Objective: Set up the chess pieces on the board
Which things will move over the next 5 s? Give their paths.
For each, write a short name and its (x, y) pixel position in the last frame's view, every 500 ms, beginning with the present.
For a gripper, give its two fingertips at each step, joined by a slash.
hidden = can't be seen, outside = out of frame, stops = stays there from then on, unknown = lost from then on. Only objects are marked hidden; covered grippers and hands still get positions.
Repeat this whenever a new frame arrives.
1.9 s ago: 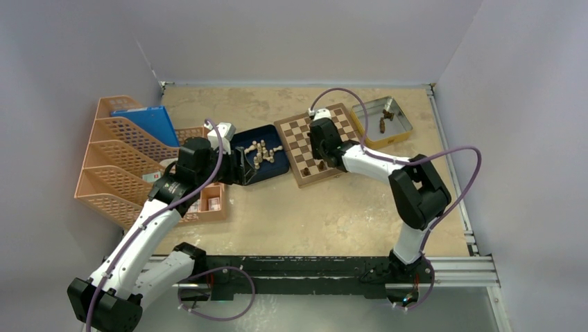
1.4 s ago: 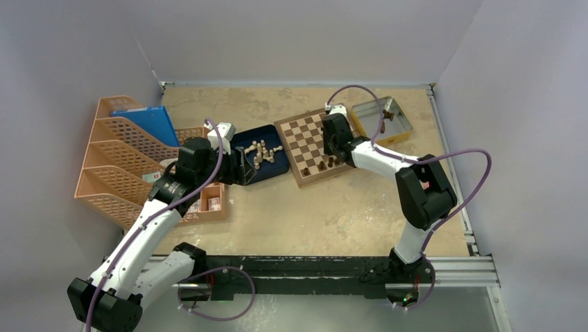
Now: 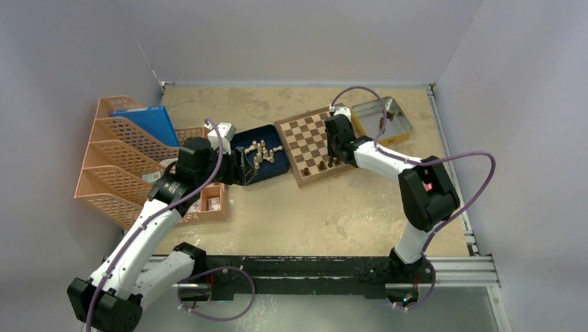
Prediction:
robot's right gripper: (334, 148)/(336, 148) (334, 150)/(336, 149) (334, 150)/(337, 150) (334, 150)/(337, 150) (334, 150)/(338, 150) (351, 126)/(355, 127) (378, 118)/(382, 118) (385, 115)/(390, 116) (380, 120)/(386, 121) (379, 123)/(383, 124) (378, 115)/(382, 116)

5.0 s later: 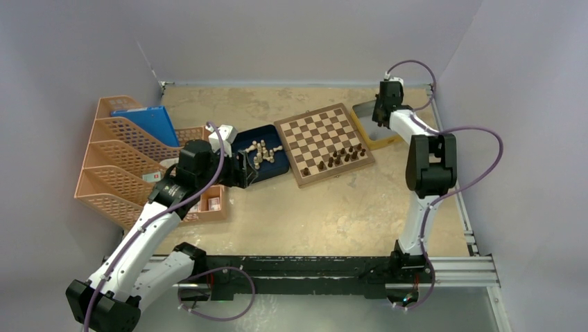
dark chess piece: (379, 123) (353, 112) (313, 113) (295, 123) (289, 130) (287, 132) (284, 134) (285, 135) (285, 137) (283, 136) (280, 131)
robot's left gripper: (239, 168)/(257, 173) (245, 172)/(261, 175) (261, 147)/(273, 147) (274, 125)/(284, 125) (282, 127)/(289, 126) (287, 130)/(291, 130) (283, 131)/(284, 131) (275, 126)/(283, 127) (280, 135)/(288, 135) (285, 136)/(286, 136) (281, 129)/(283, 129)
robot's right gripper: (379, 117)/(382, 118) (351, 104)/(355, 104) (311, 115)/(315, 113) (295, 127)/(297, 124) (288, 132)/(291, 129) (287, 133)/(290, 130) (287, 141)/(290, 138) (289, 141)/(291, 138) (285, 142)/(288, 139) (285, 143)/(287, 139) (291, 145)/(293, 143)

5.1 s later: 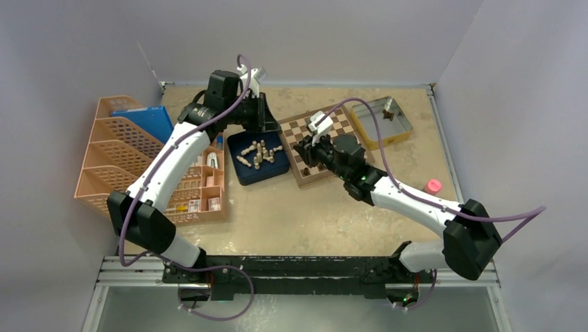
dark chess piece: (279, 129) hidden hidden hidden hidden (326, 158) stops
robot's left gripper: (278, 127)/(280, 127) (288, 129)/(290, 129) (308, 139)/(309, 140) (320, 145)/(321, 145) (325, 150)/(326, 150) (326, 154)/(328, 155) (325, 155)/(329, 156) (325, 154)/(328, 156) (325, 154)/(330, 156) (326, 152)/(331, 154) (320, 139)/(327, 141)
robot's right gripper: (295, 144)/(298, 142) (343, 119)/(347, 119) (363, 104)/(367, 105) (372, 103)/(375, 104) (372, 102)/(376, 103) (372, 104)/(375, 104) (369, 105)/(373, 106) (367, 106)/(370, 107) (366, 106)/(370, 107) (365, 106)/(368, 107) (357, 110)/(361, 111)

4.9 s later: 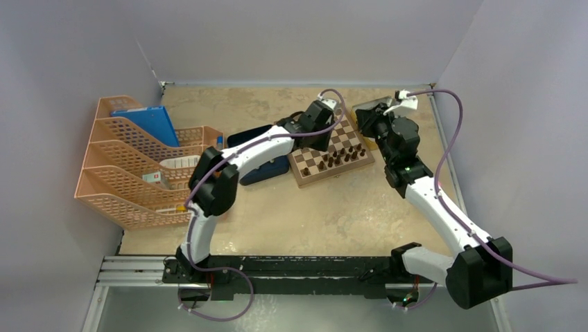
dark chess piece: hidden hidden (335, 122) (338, 124) (339, 125) (338, 127) (337, 130) (336, 133) (333, 136) hidden hidden
robot's left gripper: (321, 144)/(327, 146) (321, 138)/(330, 142) (328, 122)/(336, 130) (334, 123)/(342, 133) (339, 124)/(341, 126) (335, 128)/(338, 131) (336, 128)/(338, 131) (336, 131)/(339, 135) (332, 134)/(335, 138) (328, 138)/(331, 141) (311, 153)/(314, 155)
robot's right gripper: (359, 110)/(362, 110) (343, 112)/(346, 113) (336, 116)/(336, 117) (340, 115)/(340, 117) (342, 113)/(342, 115) (341, 121)/(340, 123) (339, 125)/(339, 127) (337, 129)/(337, 130) (335, 130)/(334, 132) (332, 132)/(332, 136) (332, 142)/(341, 149)

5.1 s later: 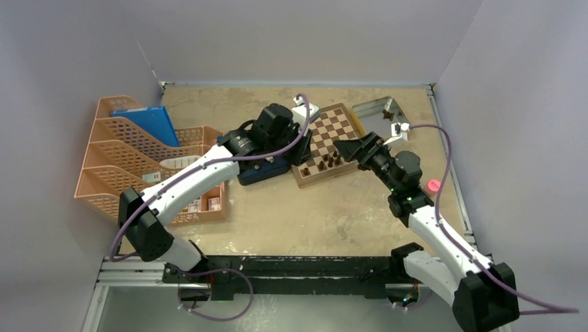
robot's left gripper: (309, 155)/(312, 157) (287, 173)/(291, 175) (282, 181)/(285, 182) (293, 176)/(296, 177) (313, 159)/(316, 160) (311, 162)/(314, 164) (311, 165)/(314, 166) stops
robot's right gripper: (335, 141)/(349, 147) (347, 137)/(367, 137) (354, 148)/(377, 149) (355, 144)/(377, 147) (359, 145)/(381, 145) (362, 146)/(385, 145) (366, 146)/(389, 145) stops

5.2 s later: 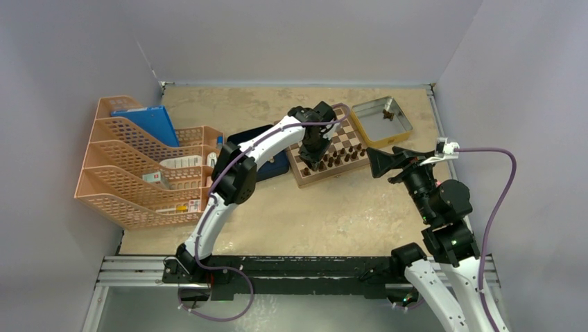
robot's left gripper: (313, 168)/(317, 169) (313, 168)/(317, 170) (314, 166)/(319, 169) (316, 157)/(322, 160) (296, 151)/(312, 157) (272, 149)/(290, 155) (270, 180)/(284, 189) (263, 176)/(278, 186) stops
robot's right gripper: (369, 146)/(392, 145) (369, 146)/(392, 145) (369, 146)/(392, 145) (368, 146)/(391, 145) (356, 143)/(379, 147) (359, 122)/(380, 128) (378, 118)/(387, 121) (384, 111)/(395, 114) (387, 115)/(395, 118) stops

